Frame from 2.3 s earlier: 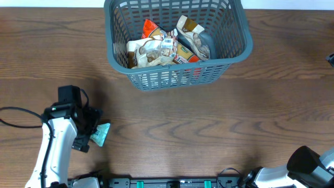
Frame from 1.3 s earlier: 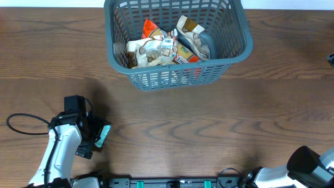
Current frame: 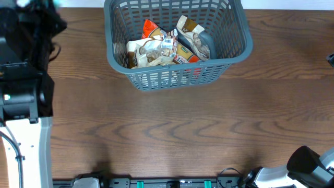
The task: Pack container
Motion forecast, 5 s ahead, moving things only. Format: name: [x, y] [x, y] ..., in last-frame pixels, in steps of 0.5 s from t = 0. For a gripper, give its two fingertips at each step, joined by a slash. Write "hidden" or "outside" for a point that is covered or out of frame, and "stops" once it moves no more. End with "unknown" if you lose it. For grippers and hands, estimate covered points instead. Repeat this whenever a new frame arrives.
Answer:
light teal snack packet: [40, 3] [152, 2] [163, 14] [144, 33] [141, 37] [140, 34] stops
robot's left gripper: outside outside [161, 30]/[161, 30] [147, 27]/[172, 32] outside [32, 36]/[80, 34] [2, 124]/[55, 119] [10, 133]/[60, 128] [17, 145]/[65, 139] stops
robot's right gripper: [331, 60]/outside [330, 59]/outside [330, 59]/outside [330, 59]/outside [330, 59]/outside [327, 58]/outside [305, 81]/outside [283, 109]/[320, 124] [277, 138]/[314, 153] [271, 141]/[308, 154] [265, 141]/[300, 151]

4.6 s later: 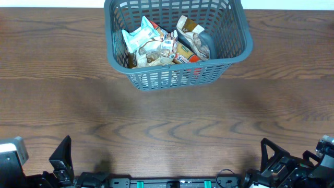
robot's left gripper: [17, 145]/[65, 139] [17, 145]/[65, 139] [17, 145]/[65, 139] [17, 145]/[65, 139] [17, 145]/[65, 139] [17, 145]/[65, 139] [17, 145]/[65, 139] [17, 145]/[65, 139] [17, 145]/[65, 140] outside/[37, 108] [46, 91]/[84, 90]
robot's right gripper: [267, 141]/[303, 152] [268, 139]/[304, 150] [282, 97]/[331, 95] [243, 102]/[278, 92] [230, 111]/[260, 101] [238, 106]/[267, 106] [241, 107]/[270, 109] stops

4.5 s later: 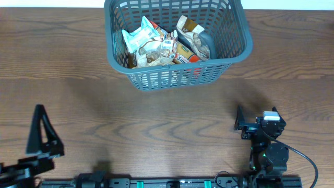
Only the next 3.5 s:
robot's left gripper: outside/[39, 107] [48, 93]/[85, 92] [66, 101]/[98, 99] [77, 110]/[105, 107] stops

